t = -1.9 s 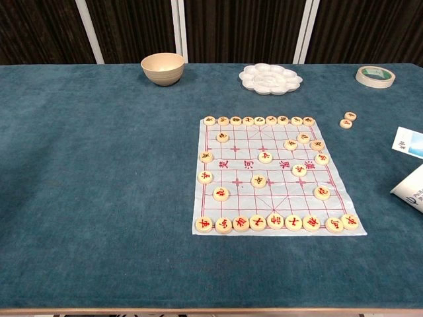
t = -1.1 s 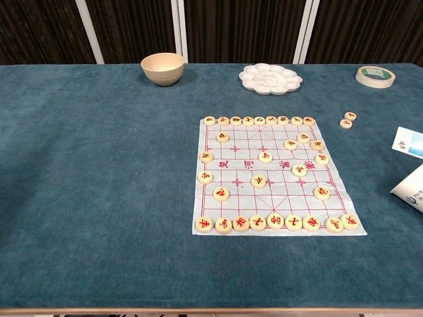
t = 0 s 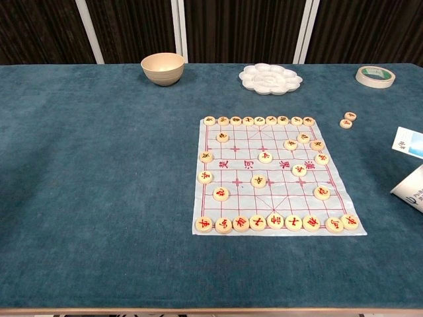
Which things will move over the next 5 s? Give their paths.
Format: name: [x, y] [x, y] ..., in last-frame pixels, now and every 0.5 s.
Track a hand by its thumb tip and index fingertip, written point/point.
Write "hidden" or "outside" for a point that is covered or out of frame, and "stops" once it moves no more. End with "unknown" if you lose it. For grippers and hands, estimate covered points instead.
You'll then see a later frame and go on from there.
right robot hand: outside [399, 52]/[403, 7] [351, 121]/[333, 77] [320, 142]/[302, 104] [323, 144]/[308, 113] [317, 157]/[306, 131] [312, 163]/[303, 143] [308, 170]/[299, 150] [304, 176]/[297, 157] [302, 178]/[296, 161] [302, 179]/[297, 163]

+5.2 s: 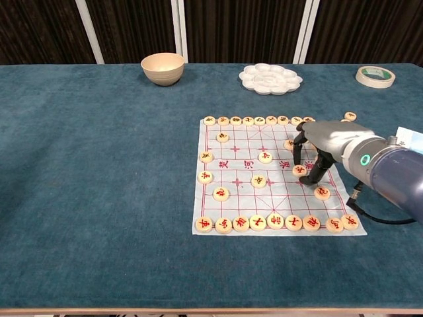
round wooden xiangqi piece with red character: [299, 170] [299, 171] [300, 168] [301, 158] [299, 156] stops
right robot hand: [301, 180]/[297, 164] [300, 179]/[297, 164] [301, 175]/[297, 160] [301, 165]/[299, 151] [300, 163]/[297, 150] [298, 163]/[295, 150] [297, 162]/[294, 149] [298, 163]/[295, 151] [298, 163]/[294, 151] [300, 146]/[293, 130] outside

